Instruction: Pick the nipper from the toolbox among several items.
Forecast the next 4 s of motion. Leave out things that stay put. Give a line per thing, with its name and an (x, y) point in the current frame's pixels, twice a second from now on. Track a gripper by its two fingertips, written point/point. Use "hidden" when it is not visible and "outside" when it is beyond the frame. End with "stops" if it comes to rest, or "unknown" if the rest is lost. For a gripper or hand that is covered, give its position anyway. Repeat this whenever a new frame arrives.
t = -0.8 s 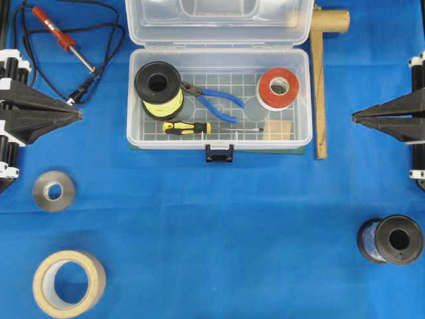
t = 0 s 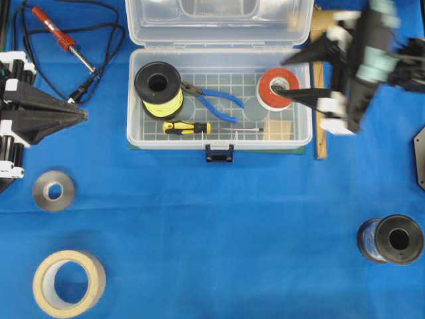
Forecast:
blue-handled nipper pliers: (209, 101) (209, 101) (209, 101) (209, 99) (218, 107) (212, 168) (206, 210) (211, 215) (211, 215)
robot's right gripper: (276, 97)/(283, 59) (231, 95)/(240, 58) (219, 105)/(227, 73) (220, 96)/(222, 87) (232, 74)/(234, 63) (228, 184)/(227, 173) (223, 213)/(223, 203) (229, 221)/(231, 181) (300, 184)/(298, 136)

